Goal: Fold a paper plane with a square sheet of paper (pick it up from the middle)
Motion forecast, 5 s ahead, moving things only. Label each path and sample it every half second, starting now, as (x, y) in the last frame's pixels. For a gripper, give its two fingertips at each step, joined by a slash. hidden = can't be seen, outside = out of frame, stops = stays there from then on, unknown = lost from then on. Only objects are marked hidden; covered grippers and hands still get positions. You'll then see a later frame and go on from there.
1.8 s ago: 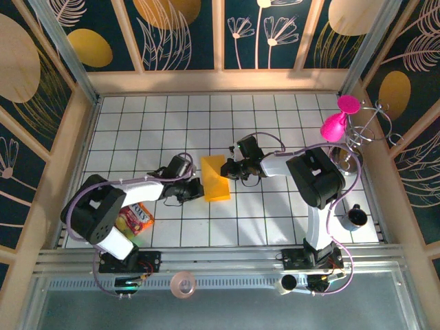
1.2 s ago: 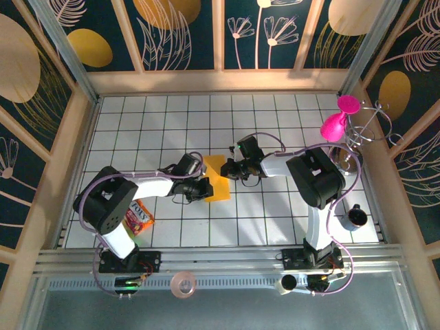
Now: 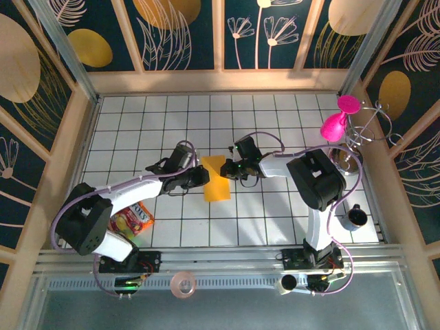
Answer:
orange folded paper: (215, 178) (218, 177) (223, 179) (223, 179) (223, 178) (224, 177) (224, 176) stops
robot's left gripper: (205, 178)/(207, 178) (207, 177)/(210, 176) (211, 177)/(213, 176) (218, 173)/(222, 172) (216, 174)/(222, 171) (215, 173)/(220, 169) (215, 173)/(220, 169) (215, 173)/(220, 169) (215, 173)/(220, 169) (216, 162)/(222, 159) (216, 167)/(220, 165)
robot's right gripper: (223, 176)/(223, 176) (225, 175)/(225, 175) (230, 176)/(230, 176) (238, 172)/(248, 177) (240, 173)/(251, 182) (244, 173)/(252, 180) (238, 183)/(242, 188) (234, 186)/(236, 189) (235, 190)/(236, 190) (239, 191)/(239, 191) (231, 181)/(231, 181)

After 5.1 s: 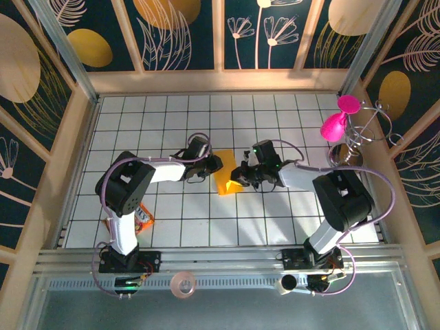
robot's right gripper: (229, 179)/(229, 179) (224, 176)/(224, 176) (223, 175)/(223, 175) (221, 176)/(221, 176) stops

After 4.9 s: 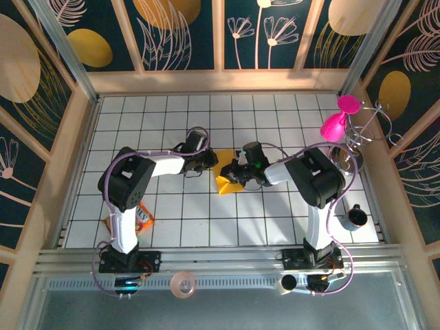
robot's left gripper: (214, 162)/(215, 161) (213, 160)/(216, 159) (197, 147)/(204, 143) (199, 160)/(202, 159) (215, 170)/(215, 170) (216, 173)/(216, 173) (213, 173)/(213, 173) (218, 164)/(218, 164) (219, 165)/(219, 165) (217, 167)/(217, 167) (216, 170)/(216, 170)

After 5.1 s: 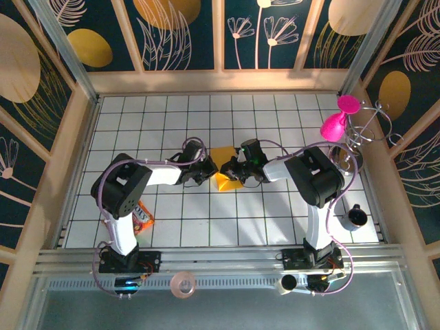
robot's left gripper: (216, 171)/(216, 171) (215, 170)/(215, 170) (215, 169)/(215, 169) (218, 166)/(218, 166) (223, 181)/(223, 181) (222, 180)/(222, 180) (220, 181)/(220, 181) (217, 185)/(217, 185) (214, 187)/(214, 187) (220, 182)/(220, 182) (218, 183)/(218, 183)

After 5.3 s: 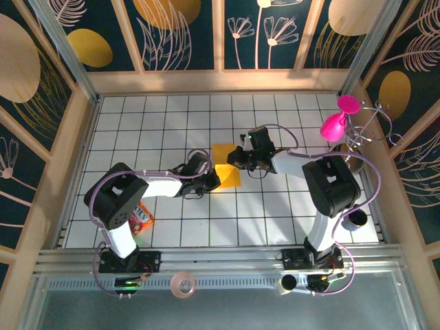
robot's left gripper: (218, 183)/(218, 183) (217, 183)/(217, 183) (217, 184)/(217, 184) (217, 184)/(217, 184) (216, 184)/(216, 184) (216, 184)/(216, 184) (214, 186)/(214, 186) (219, 175)/(219, 175) (217, 170)/(217, 170) stops
robot's right gripper: (226, 161)/(227, 161) (221, 171)/(222, 171) (221, 173)/(221, 173) (221, 173)/(221, 173) (218, 175)/(218, 175) (219, 177)/(220, 177) (230, 164)/(230, 164) (239, 152)/(240, 152) (233, 164)/(237, 167) (229, 168)/(233, 172) (227, 169)/(230, 172)

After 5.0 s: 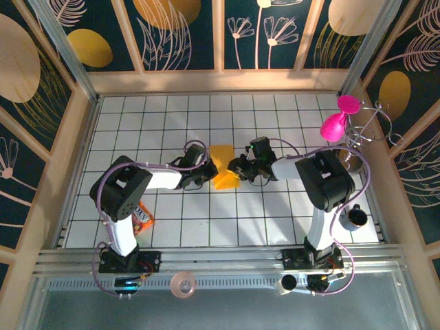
orange folded paper: (224, 167) (223, 167) (226, 162) (223, 141) (221, 141) (221, 141) (220, 146) (188, 131) (207, 148) (207, 153) (207, 158)
robot's left gripper: (215, 172)/(215, 172) (214, 172)/(214, 172) (201, 166)/(208, 161) (205, 158)/(214, 149) (215, 155)/(218, 150) (216, 154)/(218, 152) (214, 158)/(214, 158) (192, 148)/(192, 148) (198, 164)/(200, 164) (211, 170)/(223, 170) (181, 170)/(199, 162)
robot's right gripper: (227, 169)/(230, 172) (223, 170)/(224, 171) (223, 168)/(223, 168) (224, 144)/(224, 144) (223, 143)/(223, 143) (223, 144)/(223, 144) (235, 144)/(239, 149) (255, 144)/(262, 150) (265, 143)/(273, 150) (262, 147)/(269, 153) (212, 161)/(215, 162)

